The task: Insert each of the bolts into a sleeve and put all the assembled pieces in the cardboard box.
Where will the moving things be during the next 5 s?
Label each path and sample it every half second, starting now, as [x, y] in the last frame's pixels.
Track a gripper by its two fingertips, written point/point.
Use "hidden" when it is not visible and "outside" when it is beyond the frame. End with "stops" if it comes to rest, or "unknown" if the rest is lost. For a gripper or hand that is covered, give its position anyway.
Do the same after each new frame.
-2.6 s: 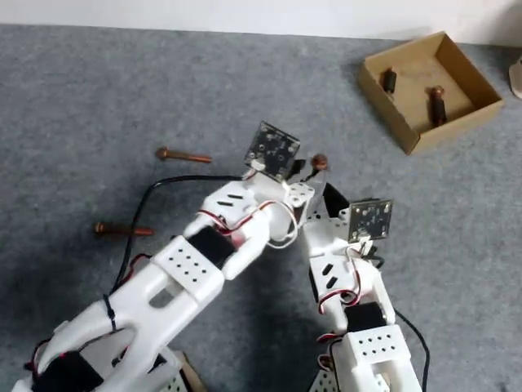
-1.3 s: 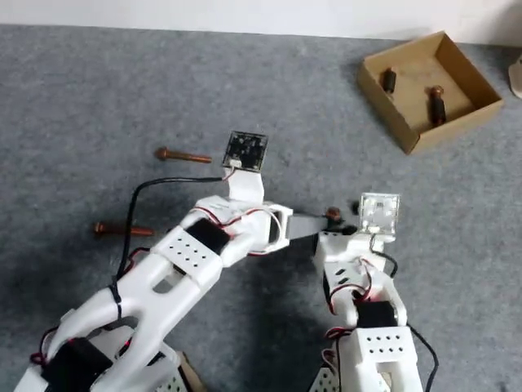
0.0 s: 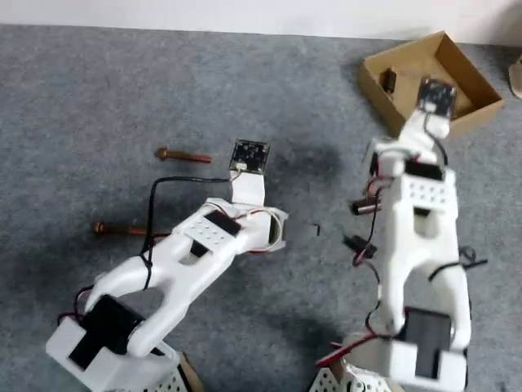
cardboard box: [430, 91] [430, 91] [430, 91] [430, 91] [430, 93] [428, 102] [423, 121] [421, 125] [419, 129] stops
assembled bolt and sleeve: [390, 81] [390, 81] [390, 81] [390, 81] [390, 81] [389, 89] [384, 104] [378, 111] [373, 119] [369, 123] [369, 123]
left gripper: [273, 226]/[319, 229] [273, 226]/[319, 230] [273, 226]/[320, 230] [273, 226]/[320, 231] [273, 226]/[320, 231] [273, 226]/[320, 231] [273, 226]/[320, 231] [272, 224]/[318, 228] [271, 221]/[317, 225] [267, 216]/[314, 218] [265, 212]/[312, 214]
right gripper: [389, 142]/[405, 142] [409, 122]/[425, 124] [429, 103]/[444, 106] [429, 105]/[444, 109] [421, 117]/[438, 121] [408, 131]/[430, 135] [395, 154]/[420, 157] [396, 157]/[421, 160] [397, 161]/[422, 163] [394, 170]/[419, 172] [378, 196]/[405, 201]

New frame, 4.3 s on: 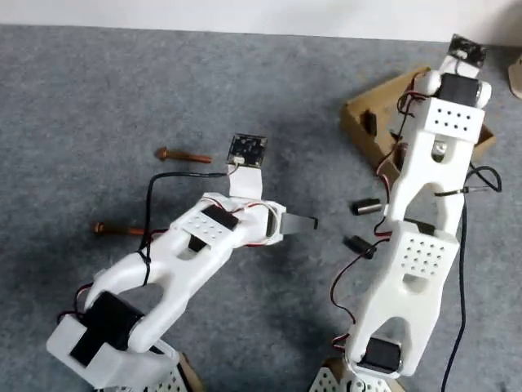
left gripper: [270, 220]/[316, 223] [264, 212]/[312, 213] [265, 212]/[312, 214] [265, 212]/[312, 214] [265, 212]/[312, 214] [265, 212]/[312, 214] [265, 212]/[312, 214] [255, 201]/[302, 196] [238, 181]/[285, 166] [202, 174]/[242, 149] [162, 169]/[193, 136]
right gripper: [398, 163]/[423, 165] [386, 183]/[412, 187] [368, 210]/[397, 216] [361, 215]/[391, 218] [364, 213]/[394, 215] [362, 217]/[389, 217] [362, 212]/[389, 211] [354, 218]/[382, 212] [341, 232]/[369, 220] [334, 239]/[363, 222] [328, 243]/[359, 222]

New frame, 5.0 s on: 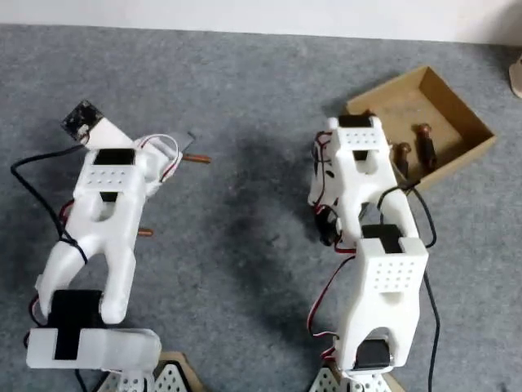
copper bolt: [184, 156] [184, 156] [184, 156] [184, 156] [184, 156] [184, 156] [181, 164] [185, 176] [190, 186] [193, 193] [190, 196]
left gripper: [162, 169]/[193, 136] [163, 173]/[191, 141] [164, 176]/[190, 146] [165, 180]/[188, 152] [163, 175]/[181, 149] [161, 170]/[174, 145] [161, 172]/[169, 153] [169, 179]/[174, 166] [176, 185]/[182, 173] [177, 191]/[185, 180] [171, 194]/[180, 184]
right gripper: [328, 243]/[359, 222] [328, 243]/[359, 222] [328, 243]/[359, 222] [328, 243]/[359, 222] [328, 243]/[359, 222] [328, 243]/[359, 222] [328, 243]/[359, 222] [327, 237]/[352, 221] [318, 201]/[336, 195] [317, 160]/[334, 159] [328, 131]/[344, 131]

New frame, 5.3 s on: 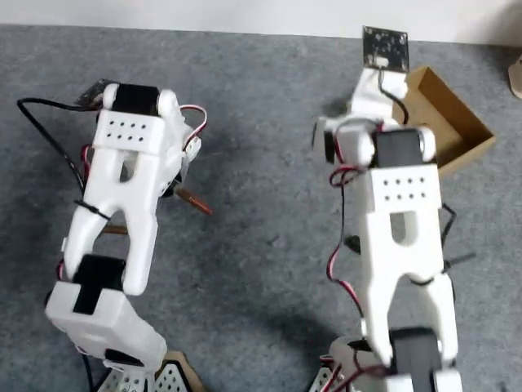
copper bolt: [188, 197] [200, 190] [212, 184] [228, 179] [246, 166] [255, 133] [283, 136] [301, 146] [301, 147] [306, 158] [309, 173]
black sleeve: hidden hidden [311, 176] [311, 175] [310, 176] [309, 183] [308, 187] [308, 188] [308, 189] hidden hidden
left gripper: [169, 194]/[179, 185] [184, 183]/[194, 176] [199, 172]/[209, 168] [218, 169]/[228, 166] [238, 157]/[249, 155] [249, 123]/[262, 122] [278, 127]/[292, 130] [297, 137]/[311, 140] [297, 140]/[312, 142] [300, 153]/[315, 155] [302, 166]/[328, 175]
right gripper: [333, 131]/[349, 131] [319, 149]/[336, 149] [306, 167]/[324, 167] [300, 173]/[319, 173] [299, 174]/[318, 174] [298, 181]/[317, 181] [297, 186]/[316, 186] [297, 187]/[316, 186] [297, 188]/[316, 187] stops

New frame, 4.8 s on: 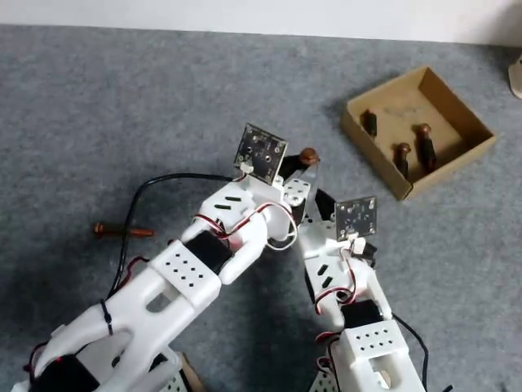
copper bolt: [308, 164] [309, 187] [308, 189] [332, 191] [369, 160] [398, 117] [404, 114] hidden hidden hidden hidden
black sleeve: hidden [308, 191] [308, 193] [331, 197] [368, 166] hidden hidden hidden hidden hidden hidden
left gripper: [303, 160]/[317, 163] [301, 175]/[345, 194] [272, 147]/[296, 146] [212, 171]/[226, 167] [200, 181]/[211, 176] [203, 179]/[213, 173] [204, 178]/[214, 171] [203, 179]/[213, 172] [202, 179]/[213, 174] [176, 185]/[187, 179] [166, 189]/[175, 183]
right gripper: [297, 191]/[316, 190] [297, 191]/[316, 191] [296, 191]/[316, 191] [320, 194]/[341, 195] [357, 166]/[376, 167] [388, 124]/[405, 125] [395, 122]/[411, 123] [391, 134]/[410, 135] [387, 148]/[410, 148] [378, 170]/[406, 171] [369, 210]/[406, 219]

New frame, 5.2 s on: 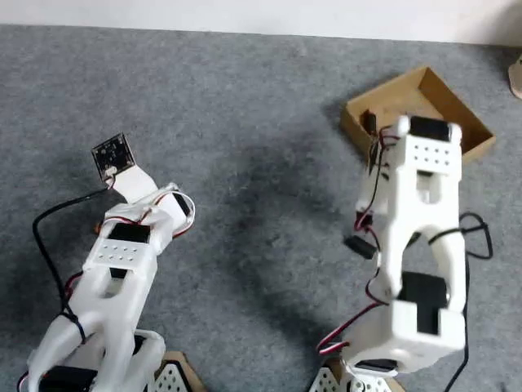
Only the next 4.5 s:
left gripper: [166, 190]/[175, 185] [166, 190]/[175, 185] [166, 190]/[175, 185] [166, 190]/[175, 185] [164, 191]/[173, 185] [154, 194]/[163, 187] [143, 197]/[153, 189] [137, 199]/[147, 190] stops
right gripper: [365, 230]/[407, 244] [356, 263]/[400, 273] [347, 274]/[389, 266] [355, 269]/[387, 258] [360, 266]/[384, 253] [352, 273]/[375, 260] [345, 280]/[366, 267] [341, 275]/[361, 263] [342, 251]/[361, 244] [343, 237]/[361, 233]

